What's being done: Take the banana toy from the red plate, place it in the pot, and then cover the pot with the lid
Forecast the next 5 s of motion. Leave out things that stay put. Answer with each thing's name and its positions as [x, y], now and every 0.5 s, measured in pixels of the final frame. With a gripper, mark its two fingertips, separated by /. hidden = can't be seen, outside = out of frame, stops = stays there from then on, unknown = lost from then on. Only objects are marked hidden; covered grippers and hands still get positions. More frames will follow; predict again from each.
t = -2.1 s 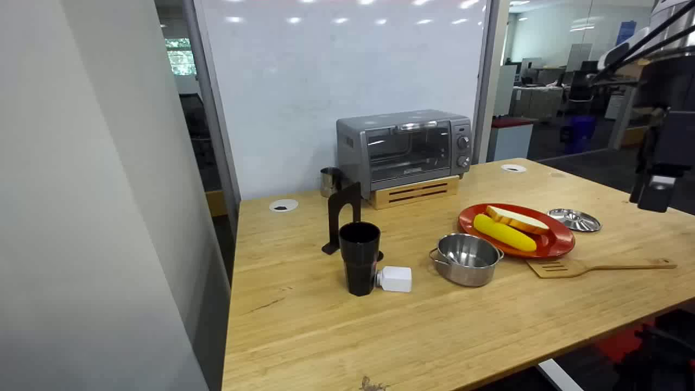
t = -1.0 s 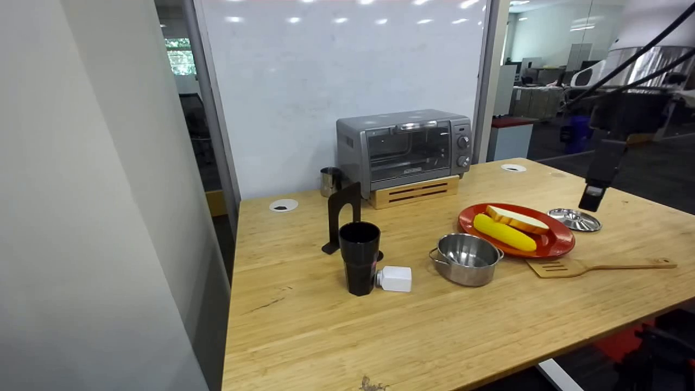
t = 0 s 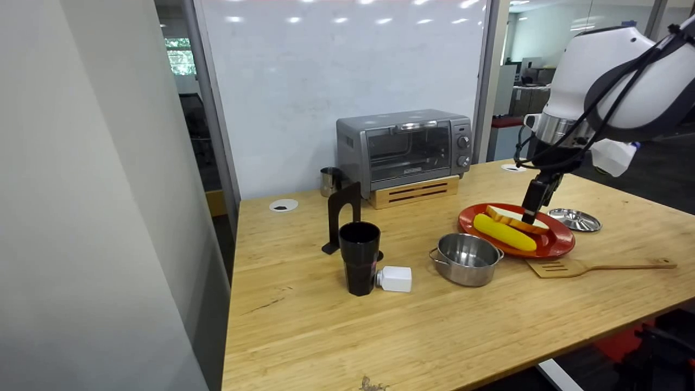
gripper: [541, 204]/[528, 221] [542, 206]/[528, 222] [544, 209]/[530, 224] [540, 220]/[527, 236] [530, 226]/[517, 243] [518, 218]/[503, 236] [510, 221]/[494, 238] [521, 225]/[507, 240] [533, 228]/[523, 242] [533, 230]/[528, 246] [532, 225]/[528, 241]

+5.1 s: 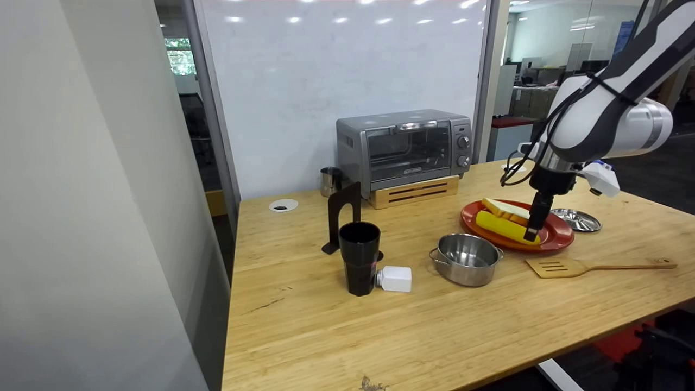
yellow banana toy: [507, 228] [512, 226] [517, 225] [516, 225] [514, 223] [512, 222] [509, 214] [506, 204] [495, 191] [484, 214] [503, 220]
gripper: [533, 223]/[529, 239] [536, 208]/[530, 225] [534, 209]/[526, 226] [534, 218]/[525, 236] [532, 220]/[523, 237] [527, 226]/[522, 234] [526, 223]/[521, 231] [522, 209]/[519, 218] [509, 193]/[507, 203] [500, 218]/[500, 229] [521, 228]/[524, 239]

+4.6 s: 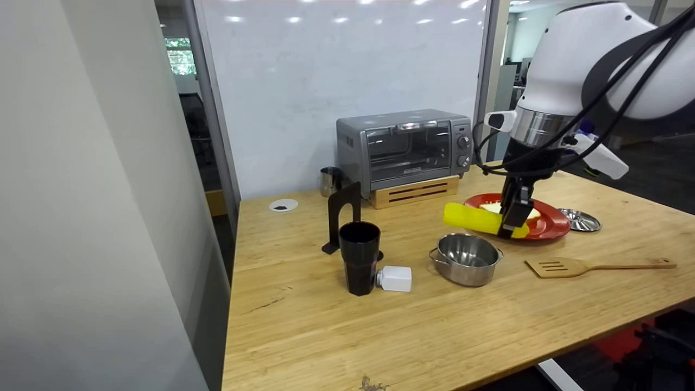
yellow banana toy: [484, 220] [508, 220] [515, 206] [511, 209] [503, 218] [498, 226] [496, 233] [490, 234] [480, 236] [475, 242] [472, 242]
gripper: [501, 224]/[502, 235] [526, 224]/[529, 234] [538, 201]/[542, 208] [532, 206]/[536, 211] [521, 214]/[526, 220] [515, 222]/[519, 228] [514, 226]/[520, 233] [508, 227]/[515, 235] [496, 230]/[502, 238] [490, 236]/[496, 245] [487, 236]/[494, 245]

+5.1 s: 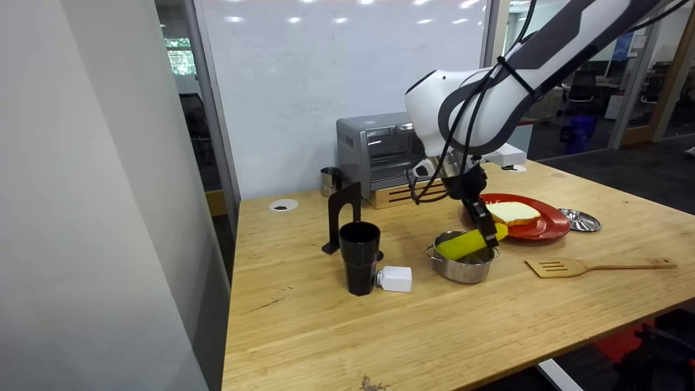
gripper: [485, 234]/[493, 245] [480, 224]/[494, 245] [484, 210]/[496, 231] [513, 176]/[529, 195] [560, 155]/[581, 170] [566, 152]/[585, 167] [575, 155]/[589, 169] [592, 160]/[588, 173] [591, 173]/[573, 181] stops

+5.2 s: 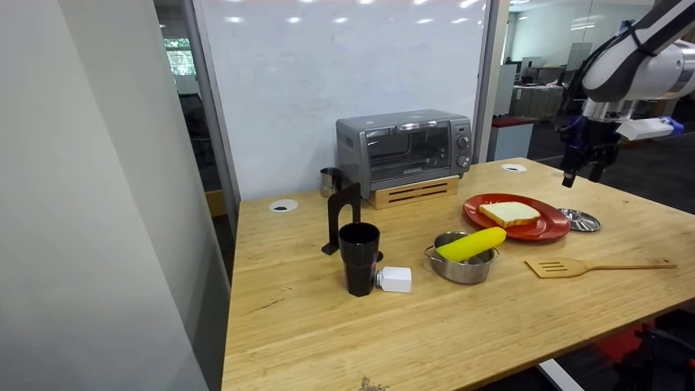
gripper: [592, 181]/[568, 186] [599, 187]/[570, 190] [613, 190]/[580, 191] [614, 196]/[580, 199] [599, 198]/[568, 202] [592, 202]/[561, 206] [594, 204]/[563, 208] [597, 207]/[566, 211] [599, 210]/[568, 214] [595, 216]/[575, 218] [587, 216]/[582, 217]

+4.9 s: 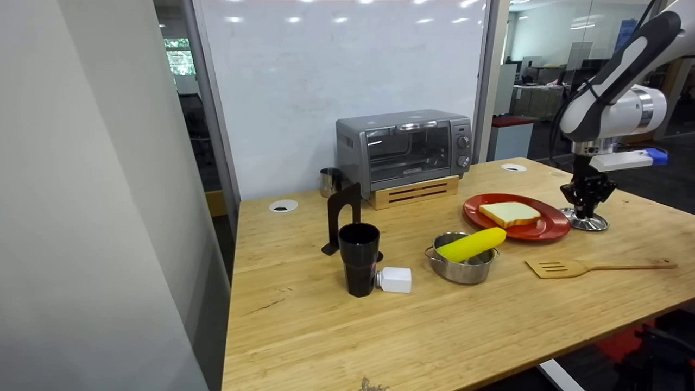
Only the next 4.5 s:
steel pot lid: [582, 219] [587, 219] [614, 217] [627, 205] [586, 190] [569, 187] [556, 186] [541, 185] [512, 181] [483, 176]
gripper: [588, 216]/[581, 217] [588, 217]/[587, 217] [614, 214]/[614, 214] [629, 201]/[629, 202] [588, 184]/[588, 185] [552, 183]/[553, 184] [545, 185]/[545, 185] [543, 181]/[543, 181] [518, 160]/[519, 161] [483, 167]/[484, 168]

